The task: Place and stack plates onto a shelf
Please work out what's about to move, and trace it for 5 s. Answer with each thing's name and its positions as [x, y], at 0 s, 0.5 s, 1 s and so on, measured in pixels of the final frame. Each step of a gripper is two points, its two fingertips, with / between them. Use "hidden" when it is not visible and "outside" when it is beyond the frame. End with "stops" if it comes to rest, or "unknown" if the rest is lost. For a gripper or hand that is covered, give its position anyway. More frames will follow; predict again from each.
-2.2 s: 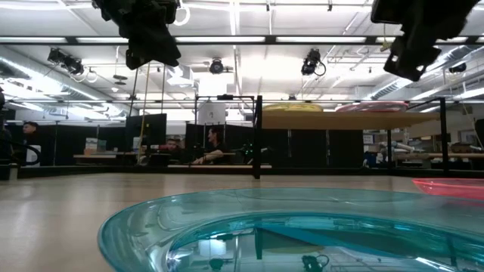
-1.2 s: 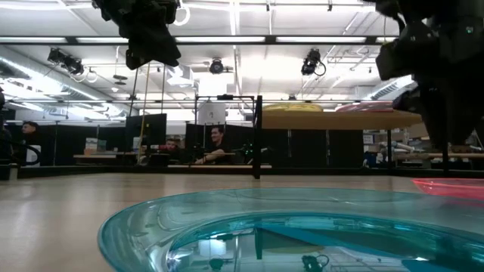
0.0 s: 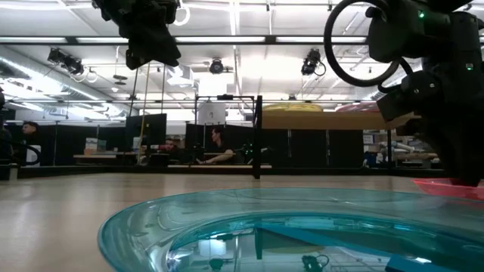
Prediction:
translucent pink plate: [481, 190] [482, 188] [479, 181] [468, 134] [438, 91] [401, 77] [380, 78] [373, 79] [367, 80] [360, 82] [365, 89]
robot's right gripper: [477, 189]/[468, 188] [472, 188]/[471, 187] [482, 174]/[481, 174] [460, 119]/[459, 120] [412, 74]/[412, 74] [378, 63]/[378, 63] [370, 69]/[370, 69] [380, 71]/[380, 71] [381, 75]/[381, 75] [372, 75]/[372, 75] [374, 81]/[375, 81]

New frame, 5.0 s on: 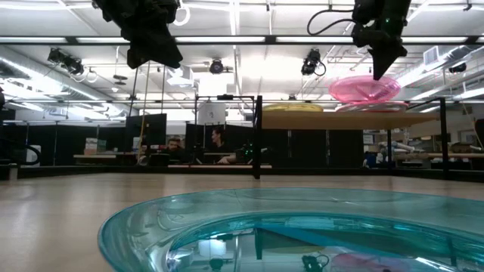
translucent pink plate: [365, 89] [365, 93] [367, 94] [369, 101] [371, 107] stops
robot's left gripper: [179, 66]/[181, 60] [179, 66]/[181, 60] [179, 66]/[181, 60] [179, 66]/[181, 60] [179, 66]/[181, 60] [178, 67]/[180, 59] [189, 77]/[191, 67] [193, 113]/[195, 102] [199, 109]/[202, 95] [191, 83]/[194, 64] [189, 142]/[194, 119]
robot's right gripper: [374, 81]/[375, 81] [375, 82]/[375, 82] [375, 82]/[375, 82] [374, 82]/[376, 83] [373, 82]/[377, 83] [372, 82]/[376, 83] [371, 81]/[375, 83] [369, 80]/[375, 82] [366, 78]/[371, 80] [357, 65]/[362, 69] [353, 20]/[356, 31]

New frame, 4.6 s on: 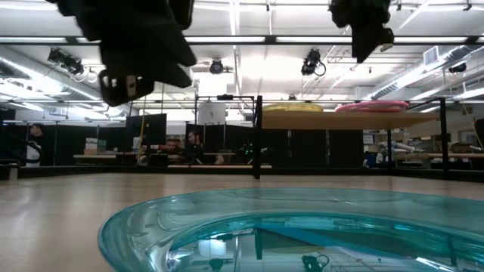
translucent teal plate: [325, 242] [328, 241] [332, 241] [335, 241] [334, 243] [331, 243] [340, 236] [355, 225] [359, 202] [358, 193] [332, 57]
robot's left gripper: [189, 81]/[193, 62] [188, 165]/[194, 144] [183, 197]/[191, 178] [187, 201]/[196, 179] [167, 217]/[178, 196] [146, 234]/[158, 214] [173, 230]/[187, 210] [181, 224]/[184, 220] [185, 220]/[185, 219] [227, 164]/[227, 164] [243, 91]/[243, 91]
robot's right gripper: [355, 59]/[360, 64] [351, 9]/[353, 21] outside outside outside outside outside outside outside outside outside

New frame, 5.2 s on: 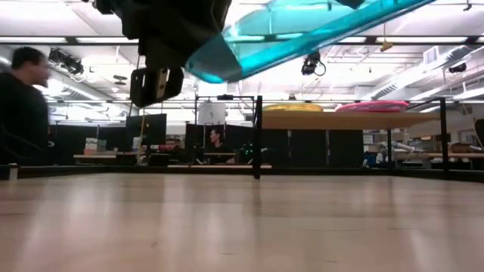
translucent teal plate: [314, 21] [290, 3] [290, 2] [289, 2] [288, 1] [288, 0] [293, 0] hidden hidden hidden hidden
robot's left gripper: [236, 75]/[236, 75] [237, 48]/[237, 48] [237, 47]/[237, 47] [237, 47]/[237, 47] [238, 46]/[238, 45] [237, 42]/[237, 41] [235, 43]/[240, 25] outside outside outside [76, 4]/outside
robot's right gripper: outside outside outside outside outside outside outside outside outside outside/[364, 0] outside

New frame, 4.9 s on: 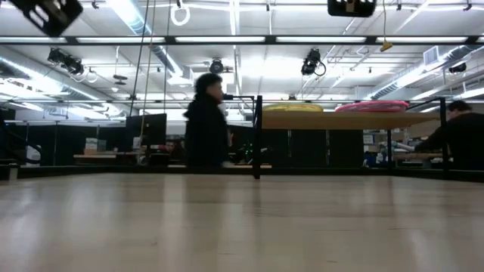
translucent teal plate: hidden [286, 0] [294, 31] [301, 60] [299, 78] [295, 93] [293, 98] [293, 100] [293, 104] stops
robot's left gripper: outside [95, 59]/[86, 48] [116, 70]/[110, 61] [117, 63]/[111, 53] stops
robot's right gripper: outside outside [314, 23]/[314, 24] [319, 52]/[319, 53] [317, 71]/[317, 71] [313, 90]/[313, 90] [310, 95]/[310, 95] [310, 95]/[311, 96] [309, 94]/[312, 97] [309, 94]/[315, 100] [309, 94]/[315, 101]

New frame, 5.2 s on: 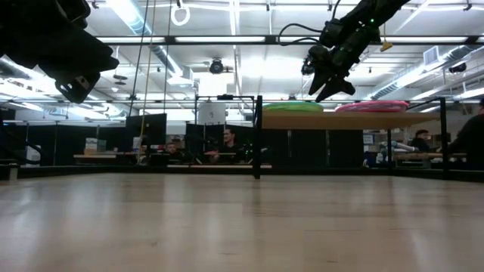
robot's left gripper: [118, 62]/[112, 52] [156, 43]/[150, 34] [162, 11]/[156, 1] [124, 1]/outside [108, 36]/[103, 30] [109, 36]/[104, 31] [109, 37]/[105, 31] [109, 37]/[105, 32] [120, 52]/[116, 47] [120, 61]/[116, 56] [119, 62]/[115, 57]
robot's right gripper: [309, 94]/[315, 101] [302, 89]/[307, 96] [294, 81]/[296, 85] [306, 32]/[306, 33] outside [342, 27]/[342, 28] [365, 47]/[365, 48] [377, 49]/[377, 50] [377, 56]/[377, 57] [378, 64]/[377, 65] [373, 76]/[373, 76]

